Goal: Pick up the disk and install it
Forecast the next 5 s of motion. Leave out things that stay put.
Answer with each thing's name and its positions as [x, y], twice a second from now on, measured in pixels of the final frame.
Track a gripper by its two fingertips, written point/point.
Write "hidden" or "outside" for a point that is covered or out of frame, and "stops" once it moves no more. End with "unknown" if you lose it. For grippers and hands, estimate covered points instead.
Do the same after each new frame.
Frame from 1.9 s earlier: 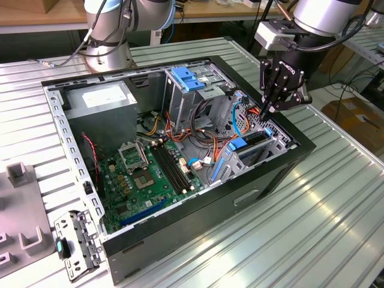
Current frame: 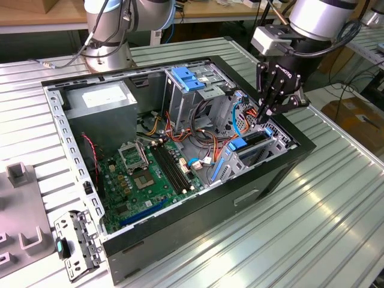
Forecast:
gripper: [262, 117]/[263, 119] [260, 119]/[261, 121] [259, 119]/[261, 121] [259, 119]/[261, 121] [259, 119]/[261, 121] [259, 123]/[261, 125] [258, 126]/[260, 128] stops

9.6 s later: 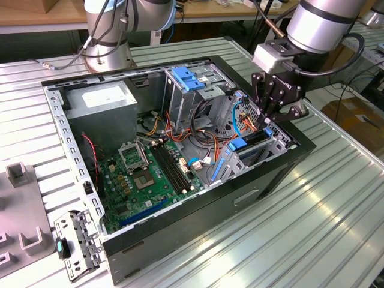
gripper: [261, 125]/[261, 125] [261, 125]/[261, 125] [261, 125]/[261, 125] [261, 124]/[261, 124] [260, 125]/[260, 125] [259, 125]/[259, 125] [260, 123]/[261, 123] [264, 116]/[265, 116] [267, 112]/[267, 112] [263, 106]/[263, 106] [254, 98]/[254, 98]

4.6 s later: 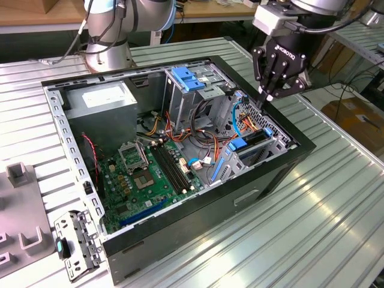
gripper: [261, 104]/[261, 105] [251, 95]/[251, 95] [244, 88]/[244, 89] [246, 90]/[246, 90] [245, 95]/[245, 95] [242, 96]/[247, 99] [242, 96]/[247, 99] [242, 96]/[247, 99] [242, 96]/[247, 99] [242, 96]/[246, 99] [240, 94]/[245, 97]

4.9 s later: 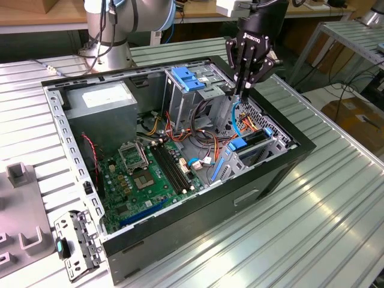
gripper: [240, 93]/[244, 97] [244, 97]/[248, 100] [245, 100]/[250, 103] [248, 103]/[250, 104] [248, 104]/[250, 105] [247, 103]/[251, 105] [248, 104]/[250, 105] [243, 107]/[245, 108] [237, 108]/[239, 109] [232, 106]/[234, 107] [232, 106]/[233, 107]

